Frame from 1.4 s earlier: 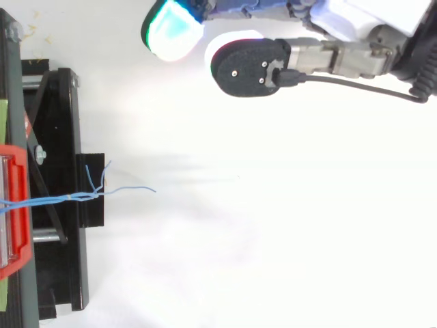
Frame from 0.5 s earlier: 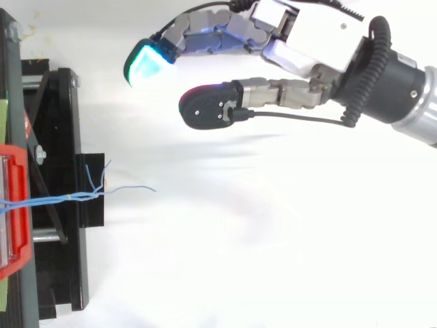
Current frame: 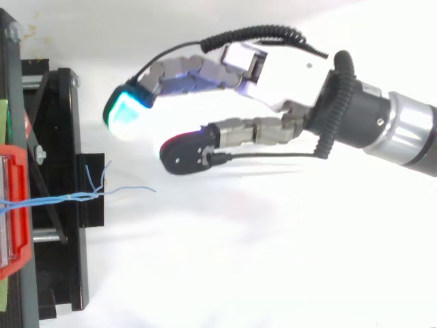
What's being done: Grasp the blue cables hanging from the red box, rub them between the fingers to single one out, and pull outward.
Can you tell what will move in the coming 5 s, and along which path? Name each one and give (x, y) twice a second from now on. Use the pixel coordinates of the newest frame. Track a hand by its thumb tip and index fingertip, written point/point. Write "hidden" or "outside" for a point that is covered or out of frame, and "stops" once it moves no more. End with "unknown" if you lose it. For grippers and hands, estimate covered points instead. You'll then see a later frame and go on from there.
blue cables: (63, 197) (60, 205) (58, 213) (58, 217) (62, 216) (64, 209) (65, 200) (66, 194) (66, 188) (67, 182) (74, 172)
robot hand: (156, 153)/(119, 137) (137, 198)/(97, 179) (117, 243)/(75, 221) (103, 275)/(62, 252) (96, 284)/(64, 267) (97, 260)/(71, 247) (99, 226)/(81, 219) (89, 217)/(78, 213) (79, 208)/(75, 206) (70, 199)/(72, 200) (70, 187)/(76, 193)

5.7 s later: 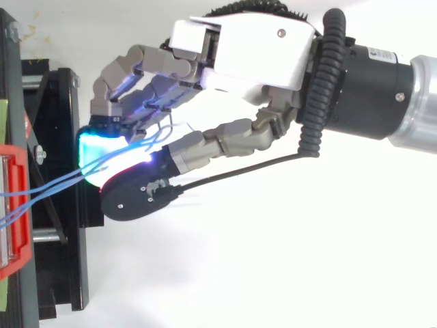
blue cables: (83, 171) (89, 172) (89, 172) (89, 180) (90, 186) (91, 184) (91, 180) (94, 178) (95, 178) (94, 180) (94, 186)
robot hand: (101, 199)/(100, 187) (103, 197)/(107, 189) (108, 192)/(113, 185) (124, 206)/(122, 190) (139, 218)/(131, 195) (141, 209)/(131, 186) (140, 195)/(128, 174) (133, 183)/(132, 169) (127, 172)/(134, 168) (129, 177)/(135, 171) (134, 192)/(141, 179)

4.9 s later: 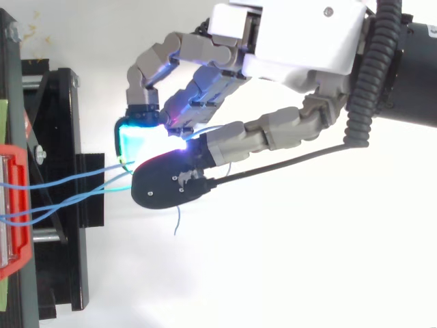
blue cables: (94, 184) (93, 195) (93, 201) (95, 201) (96, 203) (94, 203) (94, 202) (95, 202) (98, 202) (101, 202) (102, 200)
robot hand: (130, 186)/(140, 176) (147, 215)/(146, 192) (153, 218)/(148, 194) (136, 203)/(147, 199) (136, 205)/(147, 201) (146, 218)/(147, 201) (151, 220)/(149, 202) (155, 219)/(154, 202) (163, 213)/(165, 200) (170, 205)/(176, 198) (173, 198)/(183, 197)

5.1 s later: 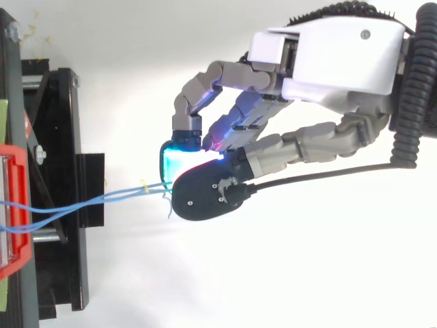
blue cables: (102, 200) (100, 204) (101, 208) (104, 209) (104, 210) (101, 207) (106, 211) (101, 209) (104, 210) (105, 208) (106, 202)
robot hand: (171, 197)/(183, 197) (174, 215)/(174, 210) (170, 215)/(169, 218) (168, 211)/(169, 219) (169, 215)/(170, 220) (178, 231)/(171, 223) (167, 209)/(175, 223) (172, 220)/(172, 224) (173, 217)/(175, 223) (178, 213)/(183, 217) (184, 206)/(191, 207)

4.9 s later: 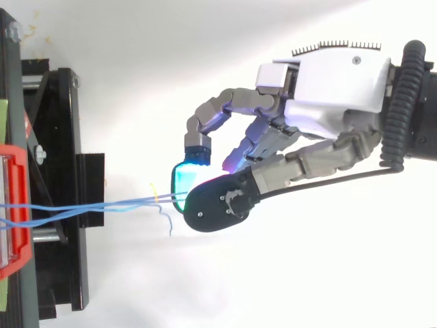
blue cables: (106, 206) (106, 189) (104, 185) (104, 200) (106, 201) (108, 201) (99, 189) (100, 188) (99, 191) (98, 197) (98, 204)
robot hand: (183, 210)/(190, 213) (187, 189)/(194, 181) (184, 184)/(189, 165) (192, 197)/(187, 171) (190, 196)/(188, 172) (191, 195)/(190, 172) (182, 183)/(195, 173) (188, 193)/(196, 174) (189, 201)/(196, 184) (189, 211)/(195, 197) (194, 225)/(200, 213)

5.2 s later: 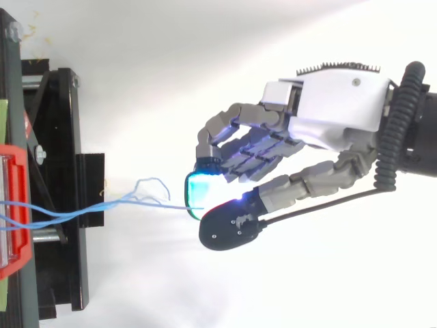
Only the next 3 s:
blue cables: (98, 206) (94, 208) (85, 204) stops
robot hand: (198, 230)/(203, 220) (195, 233)/(198, 226) (175, 246)/(169, 238) (173, 252)/(167, 243) (171, 257)/(165, 247) stops

